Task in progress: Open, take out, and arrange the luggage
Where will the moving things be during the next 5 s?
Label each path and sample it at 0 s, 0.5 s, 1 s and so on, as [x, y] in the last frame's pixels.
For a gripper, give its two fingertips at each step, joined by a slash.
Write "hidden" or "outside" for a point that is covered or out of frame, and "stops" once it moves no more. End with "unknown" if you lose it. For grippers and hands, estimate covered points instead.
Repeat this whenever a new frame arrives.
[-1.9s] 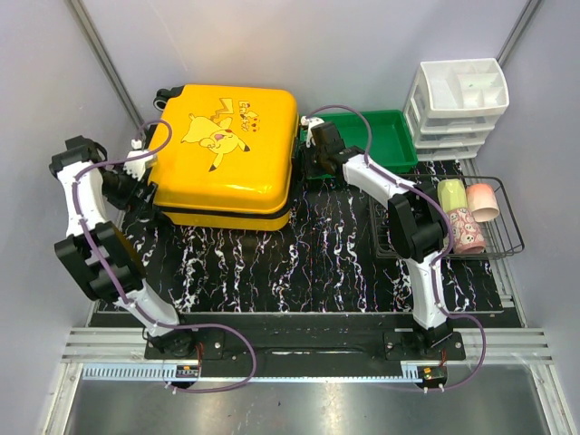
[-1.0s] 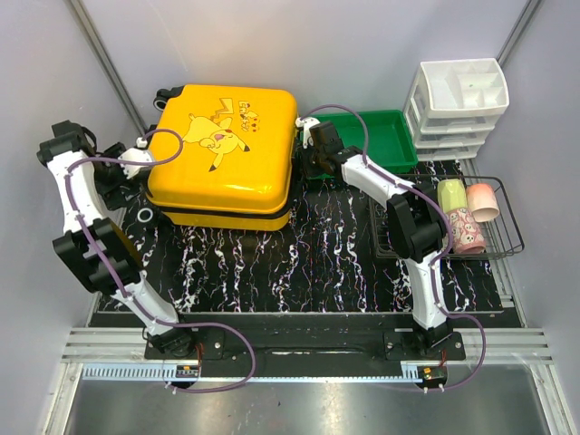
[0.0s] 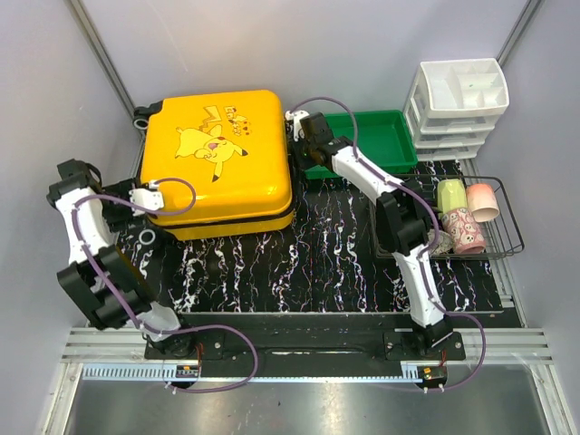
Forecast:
yellow Pikachu suitcase: [217, 166] [211, 173] [209, 175] [209, 172] [206, 159] [214, 154] stops
robot's left gripper: [132, 199]/[136, 222] [138, 225]/[148, 240] [138, 229]/[160, 250] [129, 214]/[158, 223] [160, 241]/[177, 249] [198, 239]/[212, 249] [143, 218]/[166, 227] [156, 240]/[166, 247] [180, 230]/[184, 237] [193, 229]/[197, 235] [201, 232]/[204, 239]
robot's right gripper: [296, 165]/[297, 164] [287, 138]/[310, 127] [310, 214]/[326, 203] [274, 223]/[285, 218] [284, 167]/[295, 164] [289, 163]/[306, 156] [266, 172]/[275, 148] [258, 207]/[262, 183] [261, 208]/[265, 183] stops

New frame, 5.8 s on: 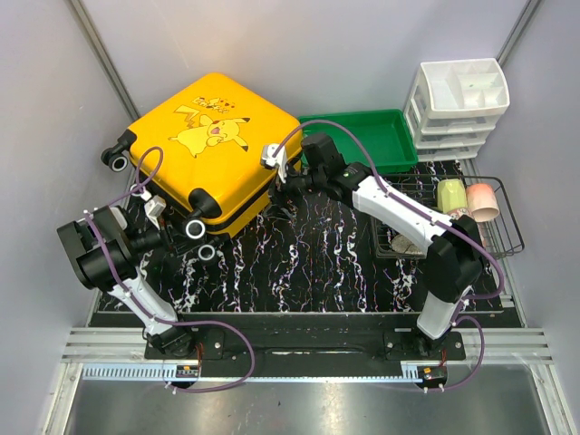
robot's left gripper: [201, 232]/[204, 239] [200, 233]/[204, 239] [200, 233]/[204, 239] [200, 233]/[204, 239] [190, 231]/[195, 238] [198, 231]/[201, 238] [202, 230]/[204, 233] [200, 233]/[200, 233] [182, 224]/[182, 224] [176, 221]/[176, 221] [162, 207]/[162, 207]
robot's right gripper: [265, 214]/[270, 191] [216, 243]/[213, 212] [196, 246]/[194, 225] [195, 240]/[193, 225] [193, 235]/[192, 228] [192, 231]/[191, 227] [189, 226]/[189, 222] stops

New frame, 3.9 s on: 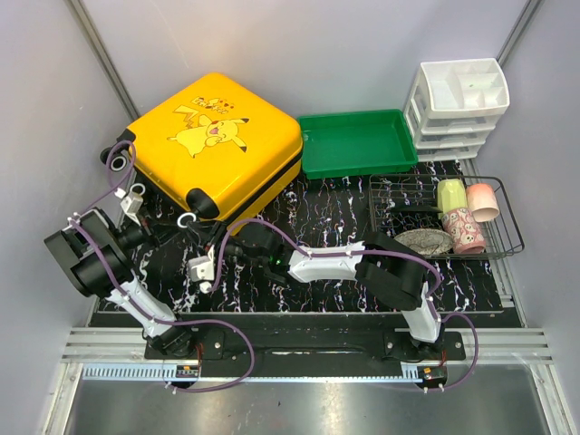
yellow Pikachu suitcase: [213, 156] [213, 156] [213, 156] [211, 157] [205, 162] [199, 168] [199, 168] [199, 168] [199, 168] [199, 168] [201, 174]
robot's left gripper: [183, 226]/[183, 226] [175, 220]/[175, 220] [164, 209]/[164, 209] [152, 200]/[152, 200] [137, 210]/[137, 210] [100, 202]/[132, 212] [108, 129]/[143, 128] [100, 115]/[131, 107] [103, 94]/[135, 97] [96, 95]/[125, 106] [100, 130]/[122, 138]
robot's right gripper: [189, 226]/[188, 222] [189, 226]/[189, 222] [190, 226]/[189, 222] [198, 228]/[198, 224] [235, 202]/[236, 193] [267, 214]/[281, 192] [274, 212]/[295, 202] [276, 217]/[291, 212] [277, 215]/[289, 211] [274, 205]/[283, 203] [285, 191]/[289, 190]

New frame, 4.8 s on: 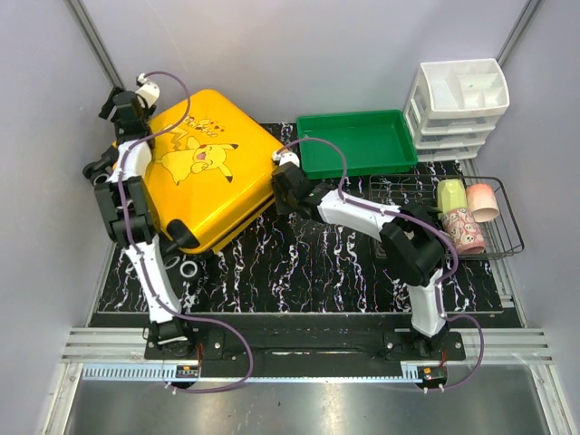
yellow Pikachu suitcase: [198, 172] [207, 178] [215, 184] [220, 188] [220, 188] [219, 181] [210, 174] [204, 170] stops
robot's left gripper: [106, 109]/[130, 119] [103, 154]/[126, 161] [106, 187]/[136, 188] [108, 177]/[143, 176] [108, 184]/[144, 180] [107, 192]/[141, 186] [116, 187]/[147, 186] [113, 175]/[145, 175] [115, 164]/[141, 158] [117, 166]/[146, 161] [144, 198]/[170, 196]
robot's right gripper: [279, 203]/[285, 202] [296, 159]/[298, 159] [294, 135]/[313, 129] [276, 186]/[301, 169] [277, 252]/[300, 232] [288, 242]/[302, 232] [294, 197]/[303, 183] [284, 174]/[291, 159] [284, 182]/[298, 161] [289, 208]/[304, 192] [270, 216]/[287, 199]

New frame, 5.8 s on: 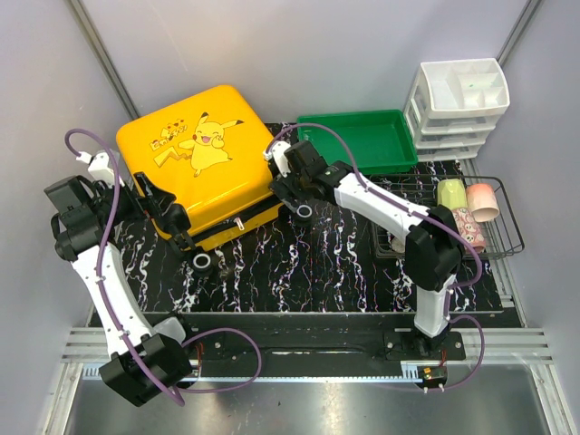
robot's left gripper: [147, 199]/[174, 195] [146, 198]/[173, 194] [146, 197]/[172, 193] [145, 197]/[172, 193] [141, 189]/[168, 184] [131, 173]/[158, 167] [108, 123]/[137, 114] [130, 110]/[147, 96] [111, 101]/[138, 94] [104, 95]/[136, 100] [101, 93]/[132, 102]
robot's right gripper: [291, 200]/[309, 180] [298, 194]/[305, 186] [297, 190]/[306, 182] [295, 199]/[310, 185] [288, 213]/[304, 193] [258, 243]/[271, 228] [289, 226]/[302, 218] [296, 229]/[305, 225] [297, 227]/[305, 225] [300, 229]/[306, 228] [302, 230]/[307, 230]

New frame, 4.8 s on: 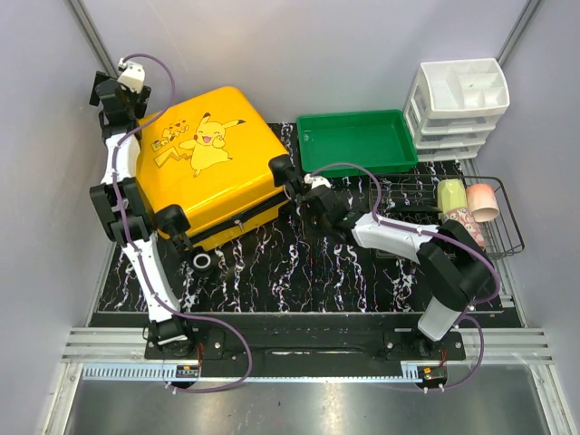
yellow Pikachu suitcase: [203, 169] [210, 183] [213, 196] [204, 195] [189, 193] [184, 192] stops
robot's left gripper: [101, 92]/[132, 101] [96, 117]/[127, 127] [90, 154]/[126, 159] [87, 169]/[126, 167] [113, 190]/[148, 186] [119, 198]/[151, 198] [143, 215]/[172, 224] [151, 212]/[178, 225] [155, 213]/[180, 222] [155, 213]/[181, 222] [152, 216]/[178, 233]
robot's right gripper: [301, 230]/[307, 229] [308, 229]/[313, 228] [319, 222]/[320, 222] [295, 199]/[295, 199] [273, 179]/[273, 179] [272, 178]/[290, 169] [273, 215]/[286, 196] [258, 217]/[264, 203] [258, 217]/[263, 210] [256, 210]/[256, 210] [258, 224]/[258, 224]

